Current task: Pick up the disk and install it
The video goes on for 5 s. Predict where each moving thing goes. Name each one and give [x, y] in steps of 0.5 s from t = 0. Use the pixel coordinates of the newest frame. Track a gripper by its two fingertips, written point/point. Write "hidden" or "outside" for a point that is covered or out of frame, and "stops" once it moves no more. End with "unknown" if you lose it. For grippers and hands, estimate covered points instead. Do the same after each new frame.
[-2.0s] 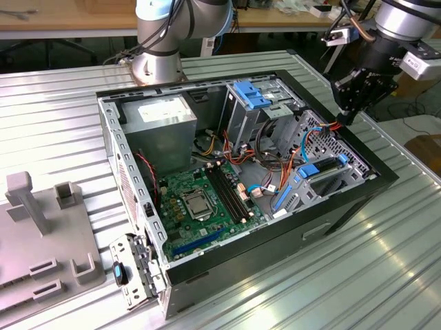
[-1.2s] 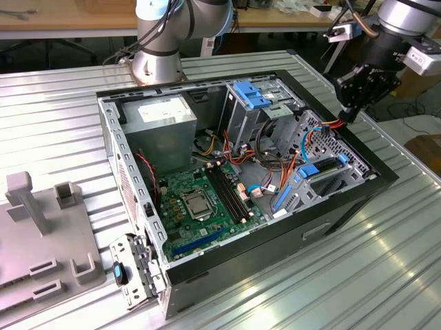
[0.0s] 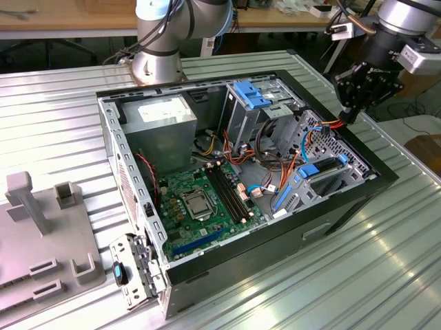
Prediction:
black SATA power connector with coloured wires: [345, 121] [345, 121] [345, 121] [346, 122] [346, 123] [348, 126] [351, 131] [351, 135] [351, 137] stops
gripper: [346, 118]/[349, 118] [346, 118]/[349, 118] [346, 118]/[349, 118] [347, 118]/[350, 118] [348, 120]/[350, 119] [350, 123]/[353, 123] [353, 128]/[355, 128] [353, 132]/[356, 132] stops

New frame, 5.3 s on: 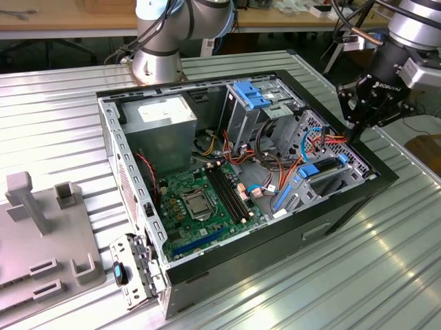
black SATA power connector with coloured wires: [349, 139] [348, 139] [346, 139] [343, 138] [342, 138] [342, 138] [341, 138] [341, 138] [340, 138] [339, 138] [336, 139]
gripper: [351, 135]/[354, 135] [350, 135]/[353, 136] [347, 134]/[350, 135] [345, 132]/[348, 133] [344, 132]/[347, 133] [344, 132]/[347, 133] [344, 132]/[347, 134] [344, 132]/[347, 134] [343, 132]/[346, 134] [343, 132]/[346, 134] [340, 133]/[342, 135]

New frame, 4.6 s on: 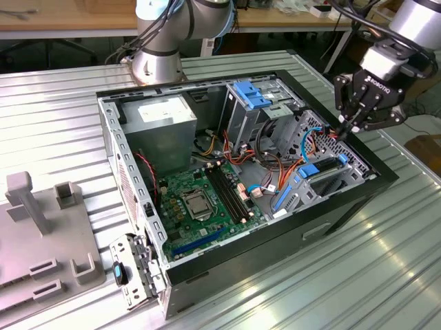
black SATA power connector with coloured wires: [339, 138] [335, 139] [333, 140] [332, 141] [333, 143] [334, 145] [334, 147] [334, 148] [334, 149] stops
gripper: [343, 132]/[345, 135] [339, 134]/[341, 136] [336, 135]/[339, 137] [336, 136]/[338, 138] [337, 138]/[339, 141] [339, 142]/[342, 144] [339, 143]/[341, 145] [339, 144]/[342, 147] [339, 144]/[341, 147] stops

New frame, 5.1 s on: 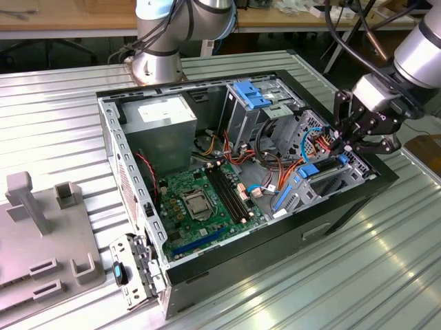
gripper: [337, 148]/[339, 150] [336, 150]/[338, 153] [335, 152]/[337, 155] [334, 153]/[336, 156] stops

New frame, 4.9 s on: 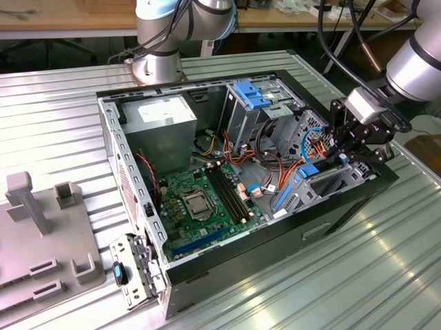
gripper: [332, 155]/[334, 158] [332, 155]/[334, 158] [333, 151]/[338, 157] [334, 149]/[339, 155] [337, 152]/[337, 152] [337, 152]/[337, 152] [337, 152]/[337, 152] [342, 146]/[342, 146] [347, 148]/[347, 148] [351, 151]/[352, 151] [347, 141]/[348, 141]

